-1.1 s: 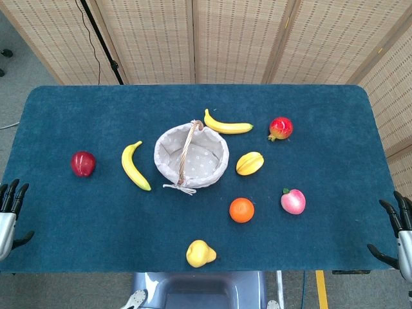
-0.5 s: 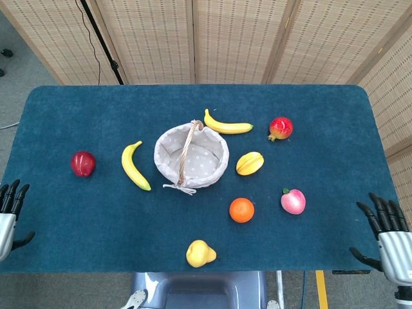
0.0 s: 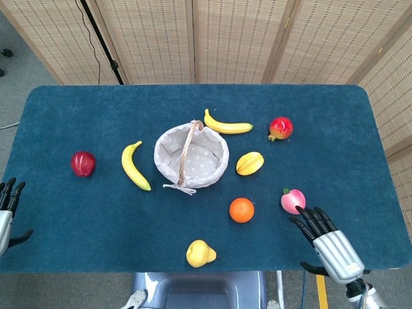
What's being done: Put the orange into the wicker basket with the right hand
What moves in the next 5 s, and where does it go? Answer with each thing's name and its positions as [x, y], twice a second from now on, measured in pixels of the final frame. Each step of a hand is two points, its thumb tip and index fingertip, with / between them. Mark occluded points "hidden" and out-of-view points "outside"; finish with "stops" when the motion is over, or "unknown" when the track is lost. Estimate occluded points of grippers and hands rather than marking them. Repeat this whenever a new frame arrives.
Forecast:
orange: [241, 210] [241, 210] [241, 210] [241, 210] [240, 210] [240, 213] [247, 212] [255, 208] [249, 200] [229, 187] [211, 171]
right robot hand: [301, 263]/[290, 218] [275, 245]/[264, 203] [261, 234]/[253, 195] [251, 236]/[244, 199] [244, 233]/[239, 199] [240, 230]/[240, 199] [247, 226]/[247, 198] [255, 222]/[254, 193] [248, 216]/[248, 185] [228, 202]/[229, 172] [210, 187]/[211, 157]

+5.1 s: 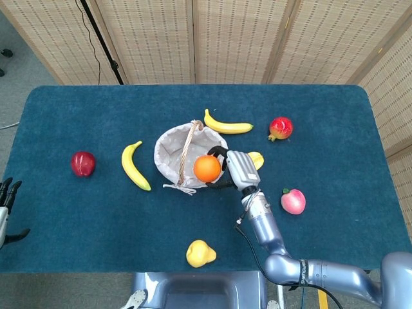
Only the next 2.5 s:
orange: [207, 168] [198, 166] [198, 168] [197, 167] [194, 167] [194, 169]
right robot hand: [206, 183]/[208, 154] [198, 182]/[198, 152] [199, 182]/[199, 147] [218, 183]/[216, 141] [248, 185]/[241, 138] [315, 224]/[312, 177]

